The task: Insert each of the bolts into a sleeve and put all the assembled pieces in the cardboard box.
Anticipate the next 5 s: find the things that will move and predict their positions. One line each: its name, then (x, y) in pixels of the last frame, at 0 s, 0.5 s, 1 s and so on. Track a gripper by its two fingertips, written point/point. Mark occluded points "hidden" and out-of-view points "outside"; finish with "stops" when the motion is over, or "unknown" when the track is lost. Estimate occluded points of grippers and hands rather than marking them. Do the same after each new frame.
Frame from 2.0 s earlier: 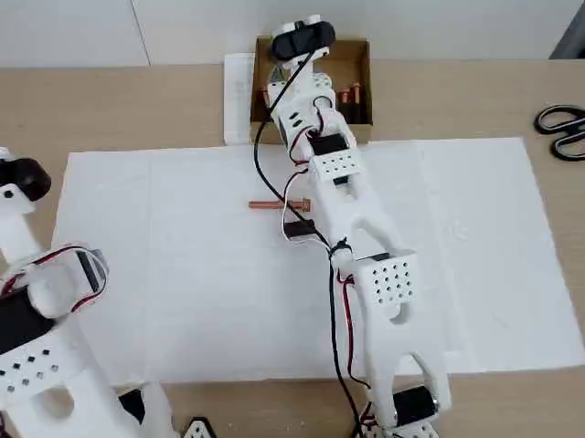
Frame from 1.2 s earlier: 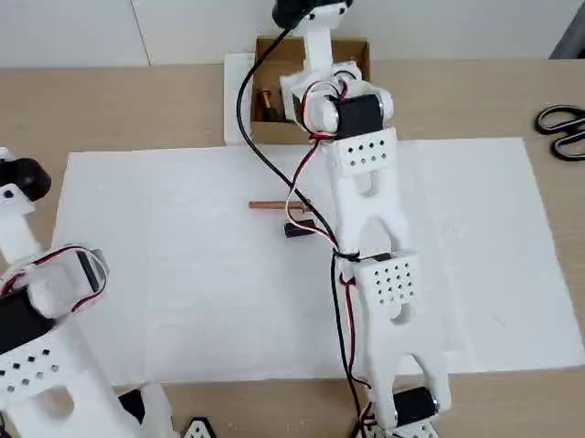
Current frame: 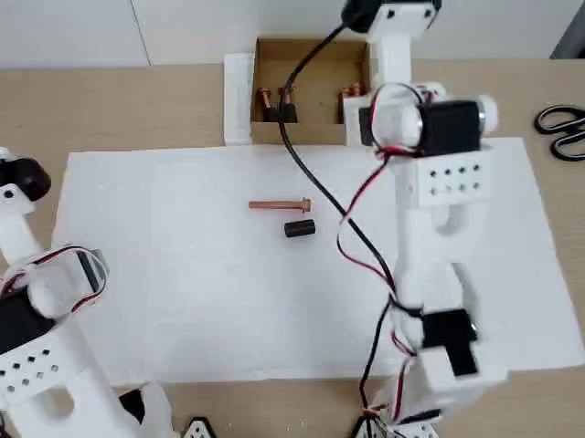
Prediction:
right gripper: (357, 111)/(386, 109) (346, 192)/(373, 188) (316, 197)/(340, 202) (293, 203)/(314, 215) (294, 210)/(312, 225) (294, 214)/(311, 230) (294, 218)/(310, 235) (293, 220)/(308, 238) (291, 219)/(306, 237) (287, 221)/(302, 239) (282, 225)/(298, 242)

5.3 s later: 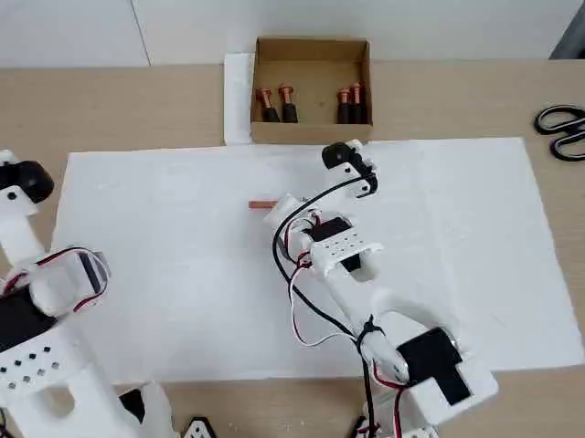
black sleeve: hidden hidden hidden hidden (350, 191) (347, 201) hidden (356, 255) stops
left gripper: (101, 255)/(68, 266) (101, 255)/(68, 266) (101, 255)/(68, 266) (104, 256)/(71, 266) (110, 249)/(77, 258) (126, 218)/(93, 225) (187, 213)/(155, 211) (217, 219)/(186, 211) stops
right gripper: (280, 225)/(296, 243) (283, 227)/(294, 239) (288, 220)/(300, 231) (310, 200)/(325, 209) (339, 188)/(359, 192) (338, 204)/(360, 200) (346, 228)/(368, 225) (341, 238)/(367, 235) (341, 251)/(367, 248) (345, 252)/(367, 250) (349, 254)/(367, 251)

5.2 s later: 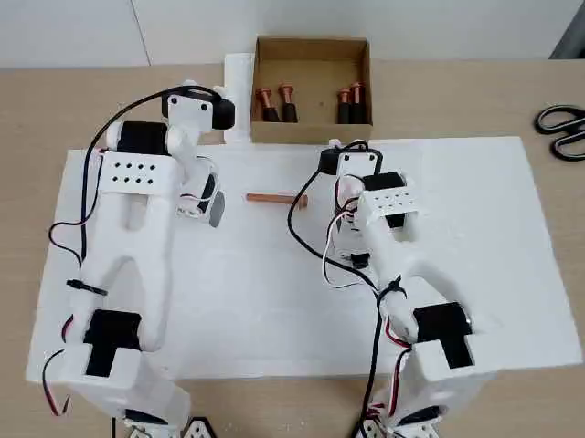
copper bolt: (278, 199) (276, 198) (275, 197) (275, 197) (275, 197) (277, 198) (275, 198) (264, 193) (255, 195) (250, 204) (247, 205)
black sleeve: (359, 255) (395, 236) (420, 225) (429, 228) (432, 229) (432, 229) (431, 229) (426, 228) stops
left gripper: (217, 220)/(186, 212) (230, 209)/(205, 195) (246, 203)/(227, 184) (268, 205)/(256, 182) (285, 213)/(278, 185) (294, 216)/(289, 190) (290, 208)/(283, 190) (279, 197)/(265, 187) (270, 194)/(248, 189) (264, 205)/(242, 194) (257, 210)/(239, 195)
right gripper: (350, 255)/(367, 252) (385, 234)/(403, 233) (410, 222)/(429, 223) (420, 224)/(438, 225) (423, 224)/(441, 226) (423, 224)/(441, 226) (421, 224)/(440, 226) (417, 224)/(435, 225) stops

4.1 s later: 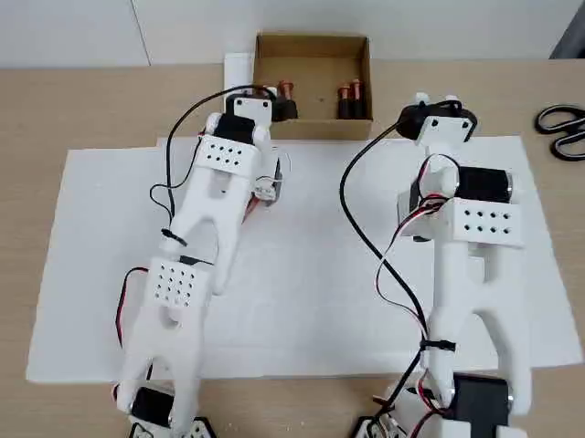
copper bolt: (253, 202) (249, 205) (247, 204) (248, 199) (245, 168) (240, 131) (237, 140) (211, 134) (230, 175) (250, 185) (281, 180)
black sleeve: (422, 228) (422, 228) (422, 228) (422, 228) (418, 212) (413, 191) (406, 235) hidden (377, 220) (363, 222) (336, 230)
left gripper: (270, 200)/(245, 193) (262, 207)/(241, 195) (256, 209)/(239, 195) (253, 206)/(242, 196) (252, 167)/(241, 159) (252, 119)/(240, 112) (251, 126)/(238, 120) (224, 111)/(210, 107) (243, 150)/(229, 146) (261, 170)/(245, 166) (293, 165)/(277, 161)
right gripper: (413, 224)/(431, 224) (413, 224)/(431, 224) (413, 224)/(431, 224) (413, 224)/(431, 224) (408, 209)/(428, 209) (402, 191)/(423, 189) (394, 236)/(416, 233) (387, 231)/(408, 226) (367, 219)/(390, 213) (349, 218)/(372, 212) (322, 227)/(343, 220)

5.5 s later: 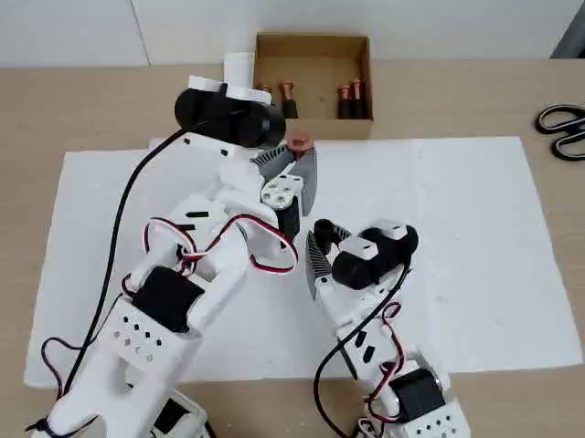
copper bolt: (295, 164) (306, 177) (311, 190) (312, 203) (313, 220) (314, 224) hidden (340, 229) hidden hidden hidden
black sleeve: (324, 234) (322, 241) (321, 245) (321, 245) (321, 245) (321, 245) (326, 245) (339, 225) (329, 153) (319, 81) (314, 78)
left gripper: (311, 149)/(292, 146) (321, 164)/(301, 162) (324, 180)/(304, 178) (324, 195)/(304, 192) (325, 216)/(304, 211) (327, 218)/(302, 212) (304, 197)/(263, 189) (189, 170)/(145, 172) (183, 192)/(140, 194) (178, 214)/(135, 216) (176, 219)/(133, 221)
right gripper: (310, 232)/(331, 224) (308, 238)/(328, 228) (307, 241)/(326, 230) (307, 241)/(326, 230) (307, 241)/(326, 230) (307, 241)/(327, 230) (311, 239)/(332, 230) (324, 215)/(348, 211) (316, 146)/(338, 141) (309, 76)/(328, 72) (303, 75)/(323, 72)

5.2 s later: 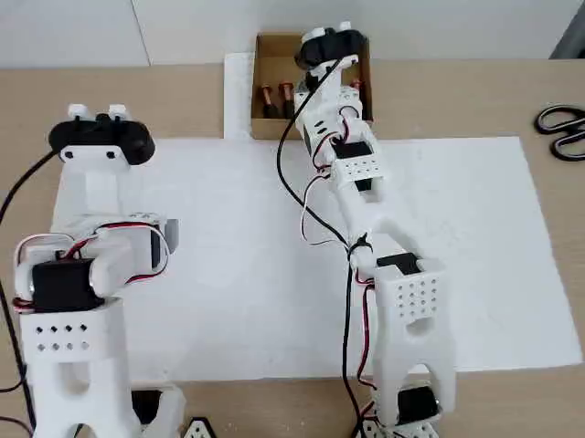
black sleeve: (312, 84) hidden hidden (311, 109) stops
left gripper: (176, 220)/(133, 222) (176, 220)/(133, 222) (172, 213)/(127, 212) (165, 211)/(116, 209) (153, 238)/(96, 242) (158, 264)/(104, 269) (168, 266)/(120, 271) (179, 270)/(136, 272) (189, 276)/(151, 277) stops
right gripper: (302, 82)/(321, 79) (301, 81)/(324, 79) (308, 51)/(335, 49) (327, 40)/(359, 36) (379, 130)/(424, 123) (396, 213)/(437, 205) (388, 263)/(422, 254) (380, 281)/(412, 273) (374, 290)/(406, 283) stops

